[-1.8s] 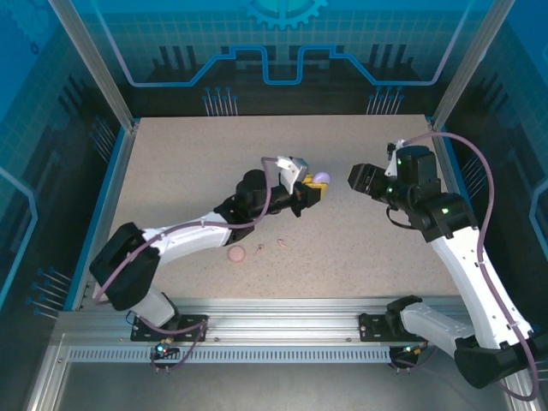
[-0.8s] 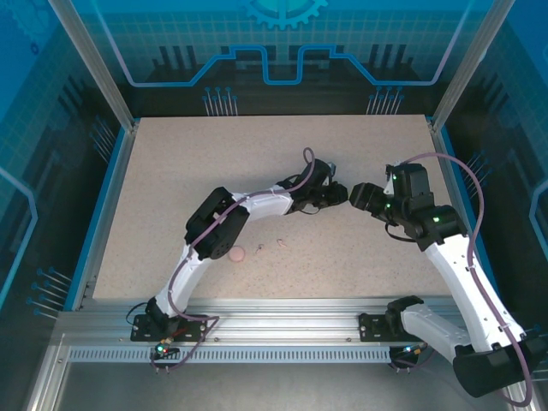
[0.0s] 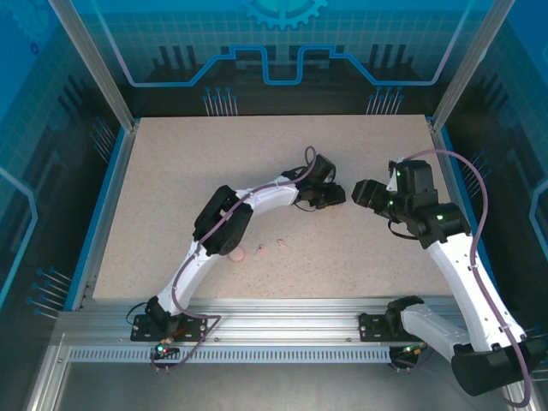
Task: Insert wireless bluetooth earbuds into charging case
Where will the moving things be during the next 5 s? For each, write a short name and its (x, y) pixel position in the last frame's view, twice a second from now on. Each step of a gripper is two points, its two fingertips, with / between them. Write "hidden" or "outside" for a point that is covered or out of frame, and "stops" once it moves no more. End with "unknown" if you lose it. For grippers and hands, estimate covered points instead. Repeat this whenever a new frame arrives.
pink round charging case: (236, 253) (236, 253) (236, 253) (236, 253) (236, 253) (236, 253) (236, 253) (236, 253) (236, 254) (248, 221) (272, 196)
robot's left gripper: (334, 200)/(343, 198) (321, 194)/(335, 192) (291, 173)/(316, 173) (221, 182)/(249, 173) (181, 179)/(204, 161) (165, 187)/(184, 166) (166, 187)/(185, 166) (167, 188)/(185, 167) (169, 189)/(185, 167) (171, 186)/(185, 164) (207, 199)/(224, 183)
robot's right gripper: (359, 190)/(378, 200) (360, 191)/(379, 200) (351, 194)/(370, 202) (298, 226)/(320, 227) (241, 242)/(264, 237) (230, 254)/(251, 248) (228, 255)/(248, 249) (228, 256)/(246, 252) (230, 255)/(243, 252) (237, 223)/(251, 222) (270, 192)/(282, 195)

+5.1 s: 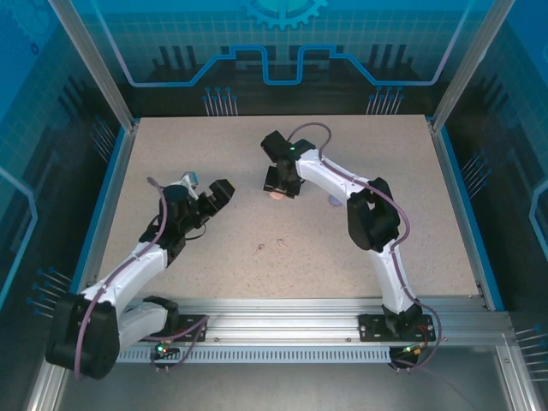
pink round charging case: (277, 192) (276, 186) (272, 187) (269, 188) (266, 188) (265, 189) (264, 189) (264, 187) (266, 184) (275, 188) (278, 193)
robot's left gripper: (215, 198)/(232, 183) (243, 193)/(259, 186) (254, 191)/(270, 186) (261, 187)/(271, 185) (262, 187)/(270, 186) (261, 186)/(268, 184) (262, 184)/(268, 183) (264, 184)/(267, 183) (265, 181)/(268, 180) (276, 183)/(279, 184) (279, 191)/(281, 192)
robot's right gripper: (272, 190)/(284, 194) (271, 181)/(280, 190) (268, 177)/(276, 187) (265, 179)/(273, 189) (262, 179)/(270, 189) (262, 180)/(269, 190) (260, 181)/(268, 191) (260, 180)/(268, 191) (279, 157)/(291, 171) (302, 184)/(315, 189) (289, 192)/(300, 193)

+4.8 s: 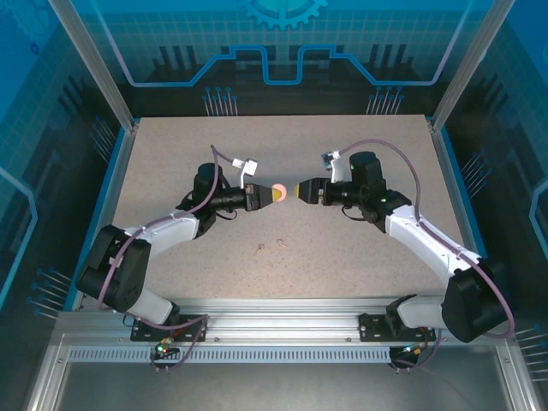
pink round charging case: (278, 193) (278, 193) (279, 193) (279, 192) (280, 192) (280, 192) (281, 188) (290, 182) (301, 180) (294, 185) (289, 183)
robot's left gripper: (279, 190)/(281, 191) (280, 191)/(282, 192) (279, 191)/(281, 192) (280, 191)/(282, 192) (281, 191)/(283, 192) (281, 190)/(283, 191) (281, 189)/(283, 190) (276, 183)/(287, 191) (274, 172)/(287, 183) (280, 186)/(289, 192) (284, 188)/(290, 193)
robot's right gripper: (296, 188)/(308, 189) (283, 194)/(294, 194) (297, 190)/(307, 193) (293, 190)/(303, 191) (286, 194)/(294, 195) (285, 193)/(290, 193) (286, 193)/(287, 193) (298, 181)/(298, 181) (311, 179)/(311, 179) (303, 182)/(303, 182) (296, 180)/(297, 180)

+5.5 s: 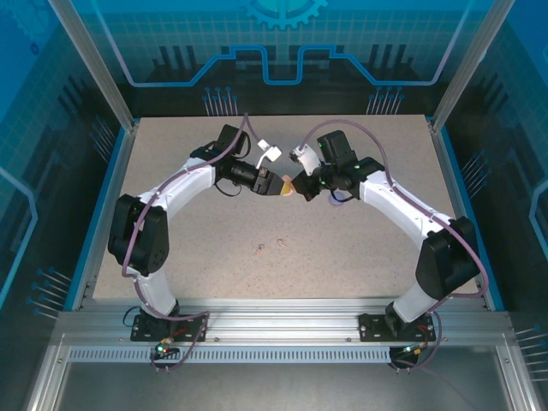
pink round charging case: (287, 186) (287, 186) (288, 185) (275, 186) (251, 173) (231, 160) (219, 153) stops
robot's left gripper: (286, 188)/(290, 190) (287, 189)/(289, 191) (288, 189)/(289, 190) (276, 190)/(278, 192) (252, 178)/(255, 179) (224, 156)/(229, 158) (218, 154)/(223, 155) stops
robot's right gripper: (294, 184)/(294, 183) (294, 184)/(294, 184) (295, 183)/(301, 179) (307, 170)/(320, 164) (294, 203)/(310, 204) (269, 235)/(284, 240) (259, 241)/(270, 247) (257, 242)/(266, 247) stops

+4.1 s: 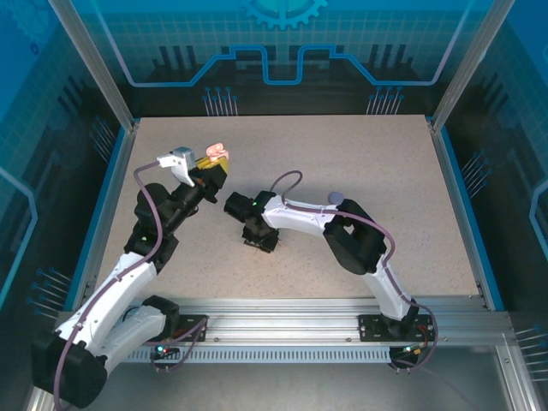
pink round charging case: (218, 153) (217, 153) (216, 153) (216, 154) (217, 156) (218, 159) (233, 167) (256, 179) (262, 180) (264, 177) (266, 175)
robot's left gripper: (217, 155)/(222, 156) (215, 155)/(220, 156) (215, 155)/(220, 156) (215, 155)/(220, 156) (215, 155)/(220, 156) (216, 159)/(221, 160) (231, 168)/(236, 171) (257, 180)/(261, 186) (263, 178)/(268, 183) (266, 174)/(271, 179) (267, 173)/(271, 179)
robot's right gripper: (257, 243)/(265, 247) (259, 244)/(266, 247) (259, 244)/(265, 247) (258, 244)/(264, 246) (259, 245)/(262, 246) (264, 239)/(266, 239) (285, 204)/(286, 205) (303, 160)/(304, 160) (292, 143)/(293, 143) (269, 166)/(270, 166) (272, 166)/(273, 166)

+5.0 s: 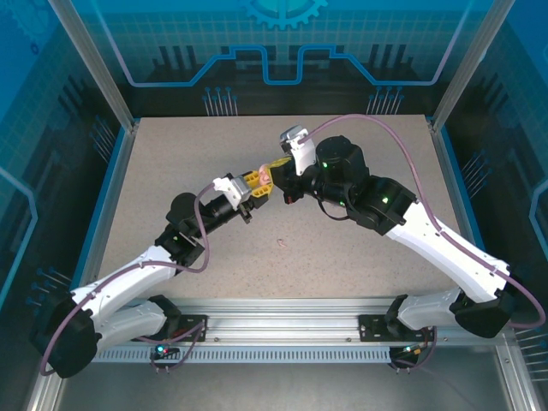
pink round charging case: (266, 175) (267, 175) (268, 176) (268, 176) (269, 176) (269, 173) (260, 172) (251, 174) stops
small pink earbud: hidden hidden hidden hidden hidden (268, 176) (259, 175) (249, 177) stops
robot's left gripper: (267, 173)/(271, 179) (267, 173)/(271, 179) (267, 175)/(272, 181) (268, 176)/(272, 182) (268, 176)/(272, 181) (268, 173)/(272, 179) (260, 171)/(265, 176) (248, 173)/(253, 178) stops
robot's right gripper: (272, 166)/(273, 166) (273, 168)/(274, 167) (271, 168)/(271, 167) (273, 172)/(273, 172) (270, 176)/(273, 174) (279, 158)/(298, 150) (302, 173)/(322, 174) (293, 221)/(309, 220) (275, 237)/(287, 233) (277, 242)/(287, 238) (280, 241)/(286, 239)

